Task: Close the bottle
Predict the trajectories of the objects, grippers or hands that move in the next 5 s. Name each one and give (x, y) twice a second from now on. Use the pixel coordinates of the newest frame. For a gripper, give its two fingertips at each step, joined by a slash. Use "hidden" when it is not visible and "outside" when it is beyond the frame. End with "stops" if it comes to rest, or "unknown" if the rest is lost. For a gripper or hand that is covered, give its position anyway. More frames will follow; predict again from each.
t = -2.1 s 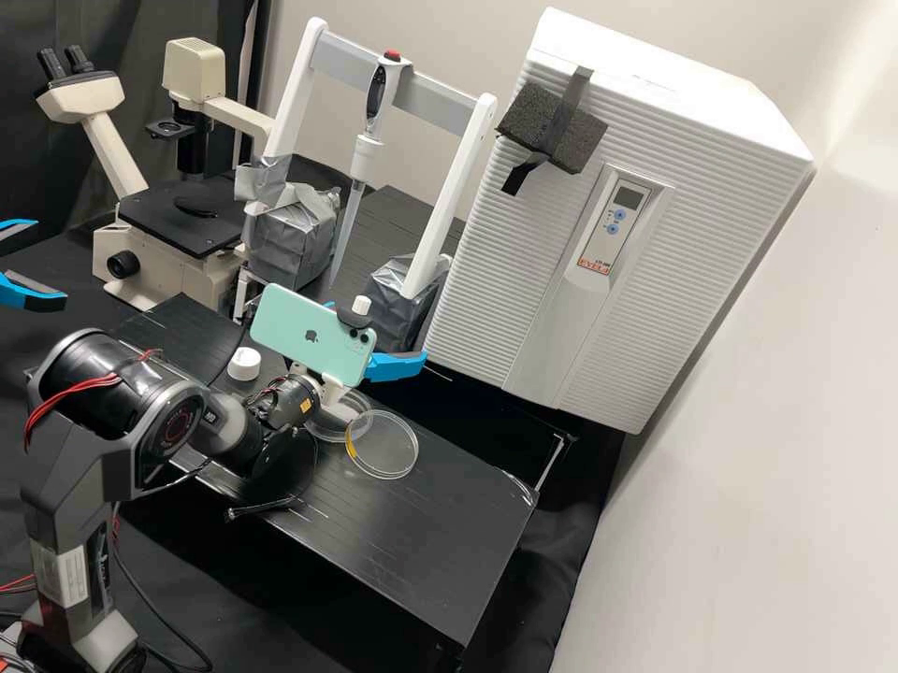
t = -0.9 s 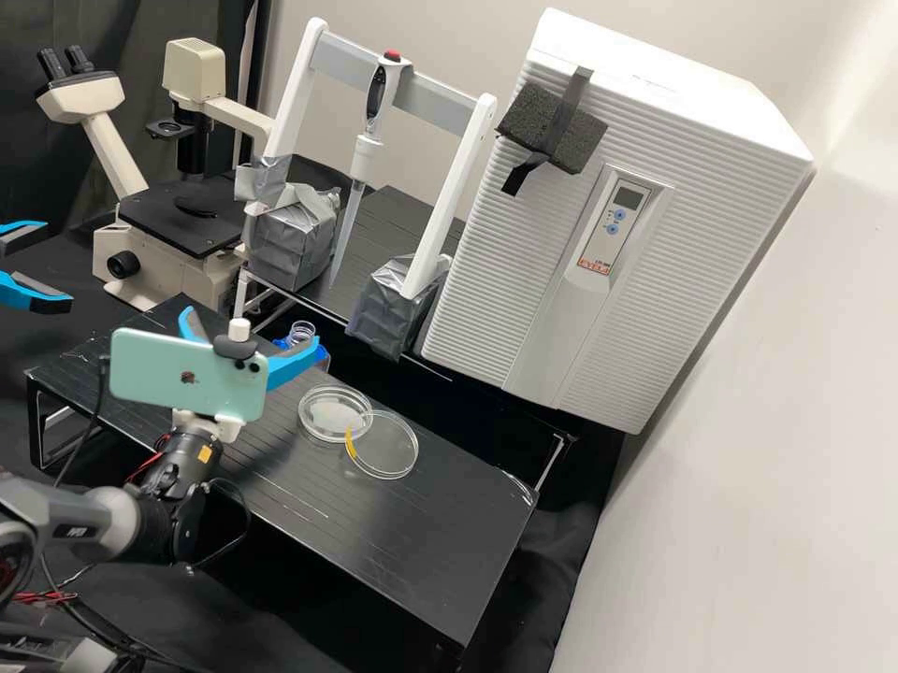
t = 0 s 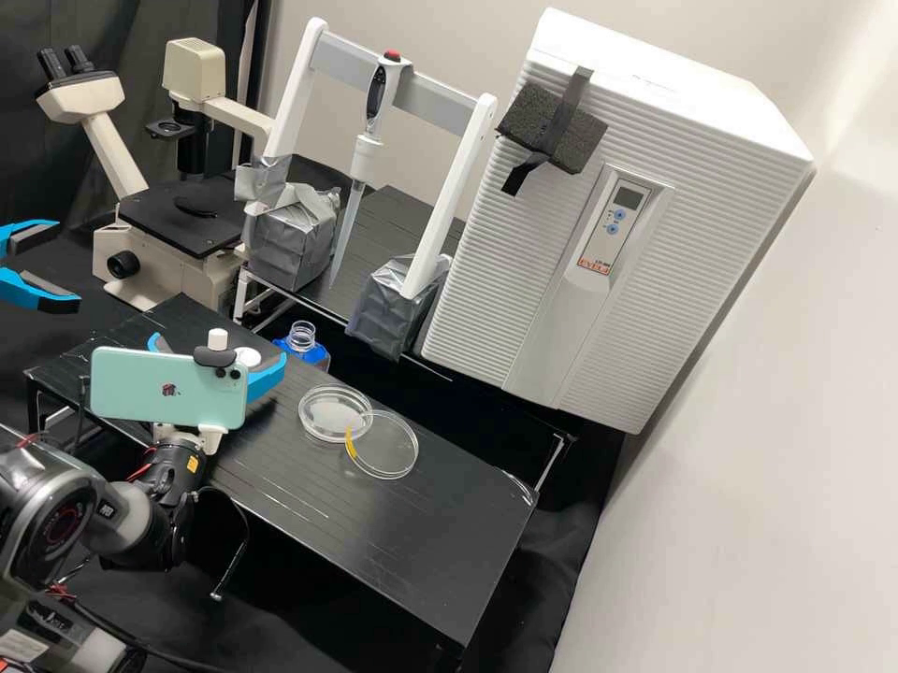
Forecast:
white bottle cap: (244, 365) (244, 365) (244, 365) (244, 365) (244, 364) (245, 359) (252, 337) (279, 294) (283, 287) (297, 308) (303, 316)
robot's left gripper: (71, 300)/(51, 229) (71, 300)/(51, 228) (71, 300)/(51, 229) (74, 297)/(53, 225) (76, 300)/(57, 229) (72, 286)/(45, 216) stops
robot's right gripper: (288, 361)/(153, 341) (245, 352)/(215, 347) (257, 357)/(227, 351) (258, 354)/(228, 348) (261, 347)/(231, 341) (297, 285)/(267, 278) (303, 292)/(276, 286) (319, 308)/(293, 302) stops

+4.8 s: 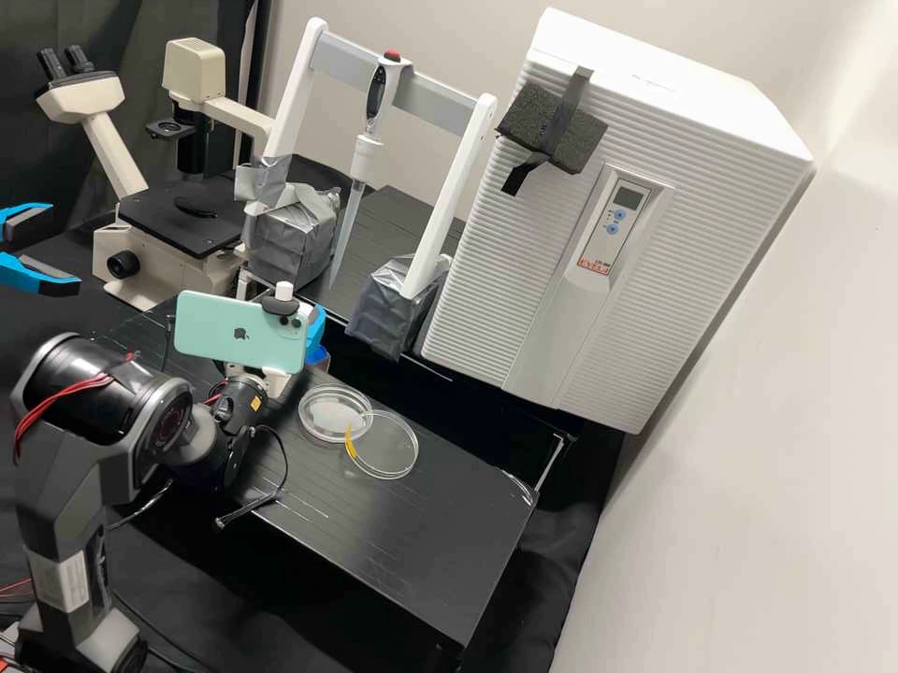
robot's right gripper: (313, 307)/(287, 301) (320, 310)/(294, 303) (318, 302)/(291, 295) (315, 313)/(288, 306) (317, 311)/(290, 304) (308, 315)/(282, 308) (315, 318)/(288, 311) (315, 325)/(289, 318) (316, 318)/(289, 310) stops

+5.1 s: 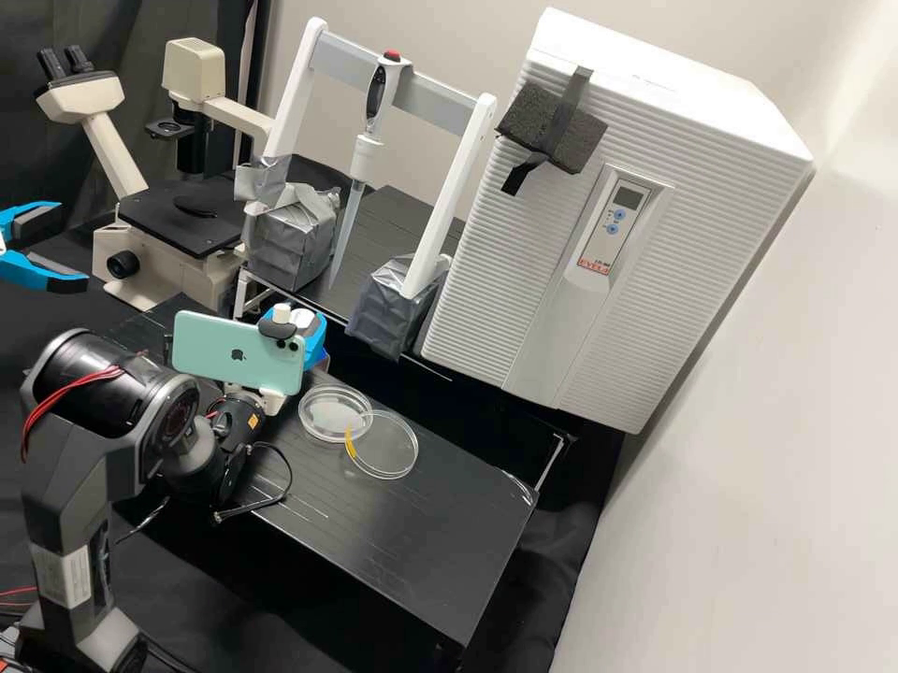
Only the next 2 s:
robot's right gripper: (315, 327)/(288, 320) (315, 317)/(289, 310) (317, 320)/(290, 313) (336, 324)/(277, 308) (354, 336)/(237, 308)

